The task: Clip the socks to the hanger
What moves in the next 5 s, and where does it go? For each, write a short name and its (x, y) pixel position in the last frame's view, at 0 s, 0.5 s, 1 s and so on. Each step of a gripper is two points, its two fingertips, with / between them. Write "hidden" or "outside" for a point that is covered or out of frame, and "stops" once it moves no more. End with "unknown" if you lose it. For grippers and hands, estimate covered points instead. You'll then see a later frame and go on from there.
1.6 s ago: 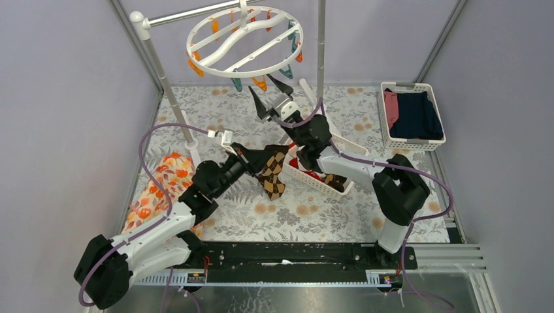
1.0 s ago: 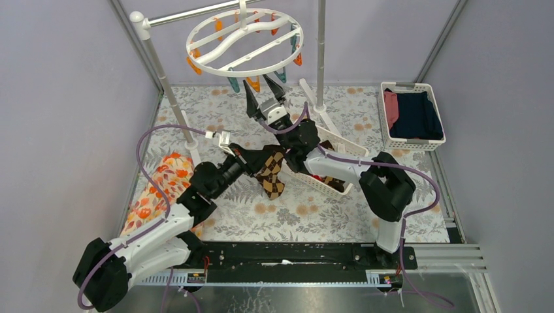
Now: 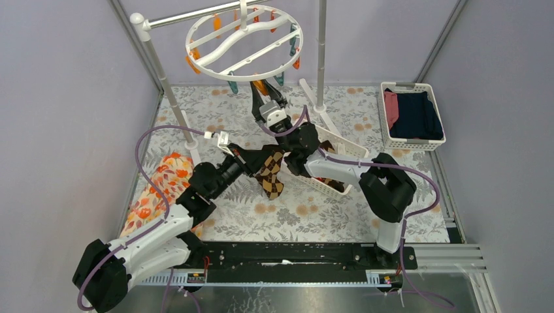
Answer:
brown argyle sock: (270, 171) (274, 159) (277, 147) (281, 131) (283, 119) (280, 126) (280, 126) (282, 124) (288, 139) (301, 149) (296, 135)
robot's left gripper: (270, 151)/(270, 151) (269, 144)/(269, 144) (278, 123)/(278, 123) (280, 110)/(280, 110) (279, 95)/(279, 95) (275, 101)/(275, 101) (272, 106)/(272, 106) (281, 105)/(281, 105) (287, 121)/(287, 121) (302, 128)/(302, 128) (295, 106)/(295, 106)
robot's right gripper: (251, 80)/(260, 75) (277, 62)/(285, 58) (282, 62)/(287, 59) stops

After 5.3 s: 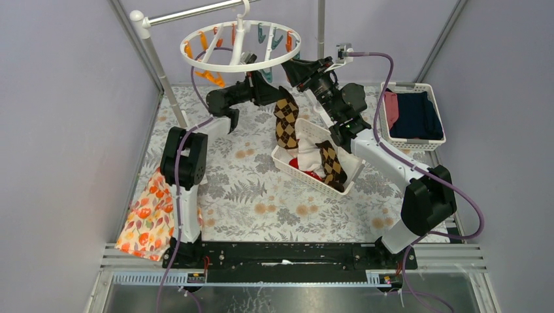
brown argyle sock: (287, 119) (290, 117) (293, 114) (294, 112) (294, 112) (294, 111) (294, 107) (297, 110) stops
robot's left gripper: (283, 91)/(283, 91) (285, 84)/(285, 84) (287, 84)/(287, 84) (287, 80)/(287, 80) (286, 79)/(286, 79) (286, 77)/(286, 77) (285, 75)/(285, 75) (290, 77)/(290, 77) stops

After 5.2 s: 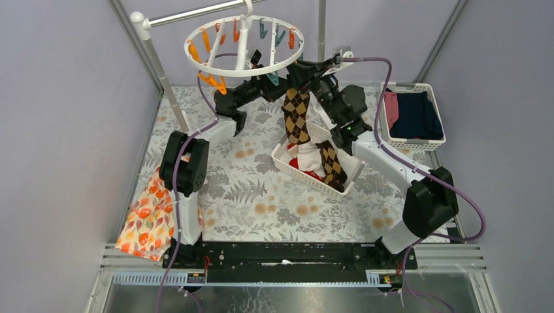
brown argyle sock: (296, 114) (295, 114) (294, 117) (293, 115) (294, 115) (297, 115) (293, 117) (280, 117) (271, 119) (259, 120) (244, 119)
robot's left gripper: (291, 79)/(291, 79) (290, 81)/(290, 81) (287, 83)/(287, 83) (286, 82)/(286, 82) (286, 81)/(286, 81) (289, 83)/(284, 80) (285, 96)/(280, 90) (274, 120)/(271, 114) (252, 126)/(257, 128) (243, 130)/(254, 132) (239, 129)/(248, 131)
robot's right gripper: (287, 62)/(293, 60) (288, 62)/(293, 60) (288, 62)/(293, 60) (286, 63)/(292, 61) (280, 66)/(297, 60) (283, 68)/(304, 60) (288, 72)/(309, 63) (293, 87)/(315, 78) (307, 103)/(330, 93) (295, 122)/(316, 107) (285, 123)/(304, 106)

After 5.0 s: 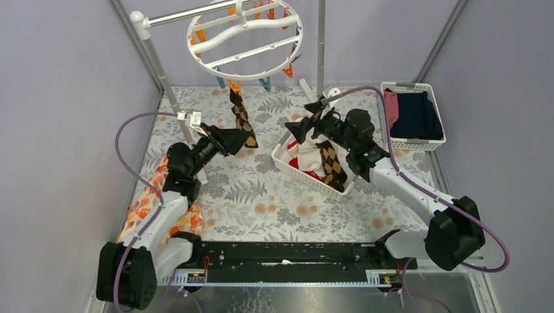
brown argyle sock: (243, 119) (248, 123) (248, 120) (252, 120) (256, 120) (263, 120) stops
brown argyle sock: (332, 166) (332, 166) (332, 166) (332, 166) (332, 166) (332, 166) (332, 166) (332, 166) (332, 164) (326, 138) (299, 153)
robot's left gripper: (240, 129)/(249, 131) (239, 133)/(251, 135) (244, 135)/(257, 141) (243, 144)/(253, 146) (251, 156)/(255, 160) (246, 155)/(258, 161) (249, 162)/(264, 166) (248, 162)/(264, 166) (253, 161)/(266, 167) (269, 159)/(274, 168) (270, 147)/(272, 165)
robot's right gripper: (286, 123)/(304, 106) (285, 125)/(303, 108) (290, 131)/(309, 117) (304, 135)/(325, 125) (306, 140)/(327, 132) (308, 140)/(331, 135) (313, 142)/(324, 139) (321, 156)/(329, 154) (327, 152)/(327, 151) (323, 120)/(323, 120) (300, 130)/(300, 130)

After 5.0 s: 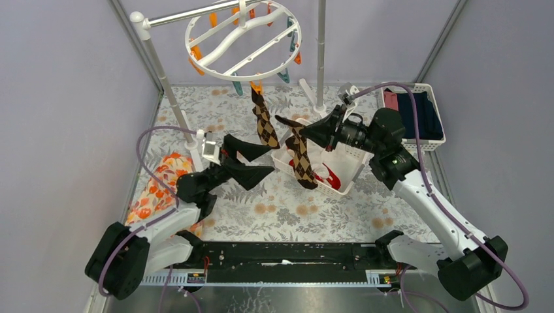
brown argyle sock: (264, 119) (262, 119) (260, 119) (258, 119) (255, 120) (253, 121) stops
brown argyle sock: (299, 153) (292, 157) (286, 161) (280, 165) (274, 162) (272, 164) (264, 157) (254, 147) (246, 140) stops
robot's left gripper: (270, 147)/(272, 166) (267, 143)/(272, 170) (276, 151)/(276, 159) (278, 146)/(278, 146) (274, 143)/(274, 143) (274, 146)/(274, 146) (276, 146)/(276, 146) (263, 131)/(263, 131) (242, 120)/(242, 120) stops
robot's right gripper: (300, 130)/(300, 130) (297, 150)/(297, 150) (290, 161)/(290, 161) (288, 158)/(288, 156) (281, 160)/(284, 144) (282, 164)/(287, 144) (279, 160)/(282, 138) (292, 125)/(309, 108) (277, 114)/(292, 94) (277, 96)/(292, 80) (261, 99)/(277, 83)

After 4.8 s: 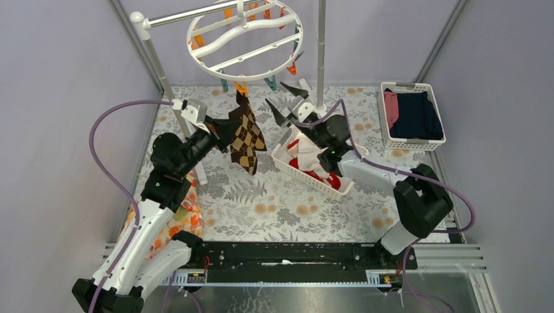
brown argyle sock: (250, 122) (250, 122) (243, 120) (257, 121) (270, 120) (278, 114) stops
robot's right gripper: (266, 99)/(280, 83) (255, 91)/(273, 78) (251, 86)/(267, 78) (267, 84)/(277, 80) (281, 75)/(289, 72) (276, 78)/(286, 71) (285, 81)/(296, 69) (287, 86)/(297, 73) (303, 68)/(315, 51) (304, 73)/(310, 50) (305, 66)/(307, 46)

